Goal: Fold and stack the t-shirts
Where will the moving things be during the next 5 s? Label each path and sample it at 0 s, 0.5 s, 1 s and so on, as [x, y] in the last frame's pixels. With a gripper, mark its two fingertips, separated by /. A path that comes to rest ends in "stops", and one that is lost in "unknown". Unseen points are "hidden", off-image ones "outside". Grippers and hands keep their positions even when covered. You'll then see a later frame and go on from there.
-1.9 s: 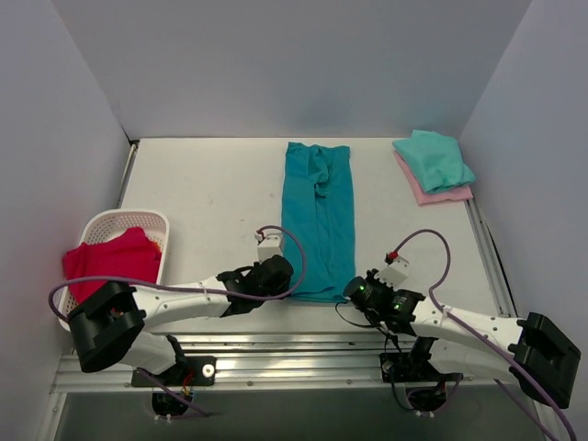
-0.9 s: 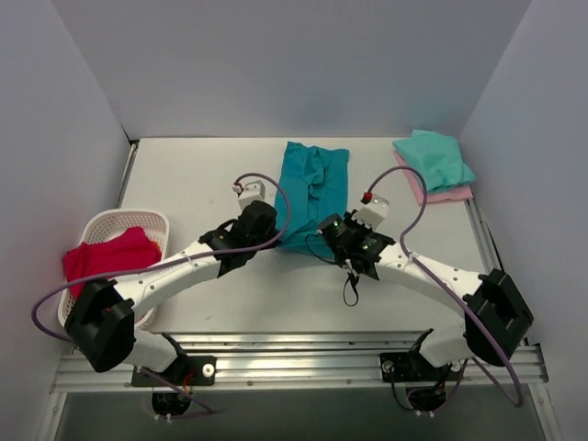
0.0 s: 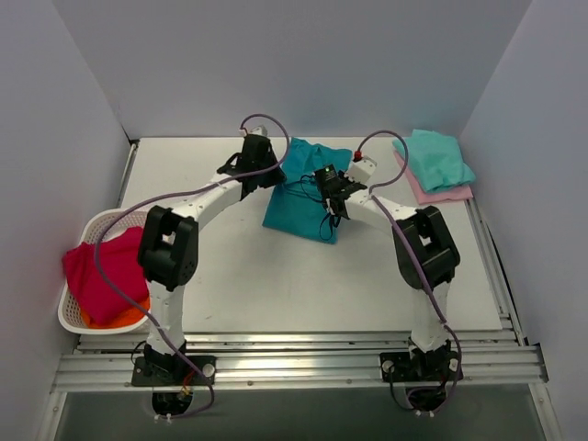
dark teal t-shirt: [308, 191] [308, 191] [308, 190] [308, 189] [309, 190] [310, 190] [310, 190] [312, 194] [315, 204] stops
robot's left gripper: [281, 179]/[284, 178] [252, 178]/[271, 168] [239, 208]/[257, 196] [250, 225]/[267, 214] [255, 221]/[270, 210] [261, 221]/[273, 212] [268, 222]/[277, 216] [275, 221]/[275, 221] [280, 226]/[280, 226] [276, 207]/[276, 207] [282, 184]/[282, 184]
robot's right gripper: [345, 195]/[347, 197] [344, 160]/[369, 178] [336, 216]/[363, 234] [321, 228]/[345, 244] [328, 235]/[332, 237] [330, 236]/[331, 237] [330, 236]/[331, 237] [330, 237]/[332, 238] [330, 241]/[332, 242] [342, 217]/[344, 218] [350, 203]/[352, 204]

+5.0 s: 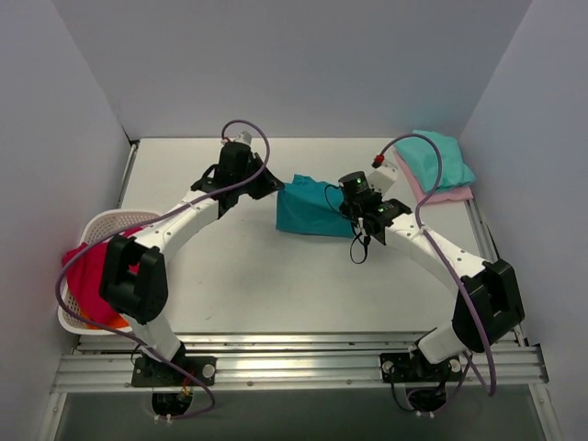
dark teal t-shirt: [316, 208] [326, 197] [335, 186] [335, 186] [335, 185] [333, 182] [329, 178] [324, 172] [338, 163] [352, 153] [358, 153]
robot's left gripper: [282, 184]/[282, 184] [284, 142]/[299, 129] [258, 158]/[268, 141] [249, 153]/[263, 138] [248, 162]/[262, 148] [246, 162]/[261, 148] [245, 162]/[259, 147] [239, 164]/[253, 149] [240, 166]/[254, 151] [237, 167]/[249, 151] [235, 164]/[247, 148]
robot's right gripper: [350, 203]/[352, 204] [353, 162]/[364, 171] [359, 155]/[382, 175] [340, 205]/[365, 226] [317, 212]/[341, 230] [338, 196]/[358, 218] [335, 185]/[348, 201] [343, 192]/[344, 193] [363, 139]/[364, 140] [382, 134]/[384, 135] [379, 148]/[381, 150]

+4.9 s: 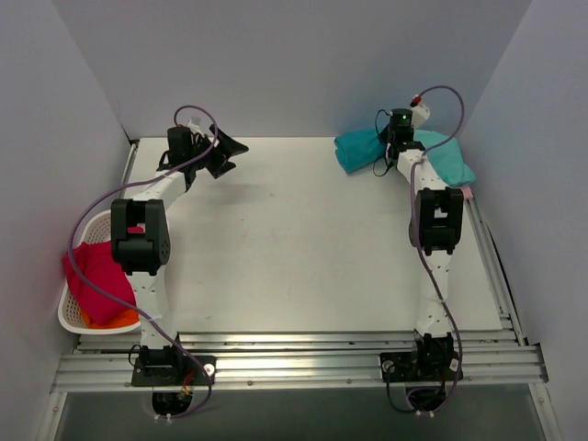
dark teal t-shirt: [361, 150] [347, 169] [335, 186] [335, 186] [334, 186] [329, 179] [329, 168] [362, 149] [423, 148] [441, 151] [445, 156]
robot's right gripper: [383, 135]/[385, 136] [340, 186]/[344, 189] [361, 186]/[383, 202] [365, 187]/[383, 203] [356, 179]/[370, 192] [348, 187]/[349, 188] [355, 153]/[357, 155] [380, 127]/[382, 128] [453, 132]/[455, 134] [471, 152]/[472, 154] [466, 171]/[478, 199]

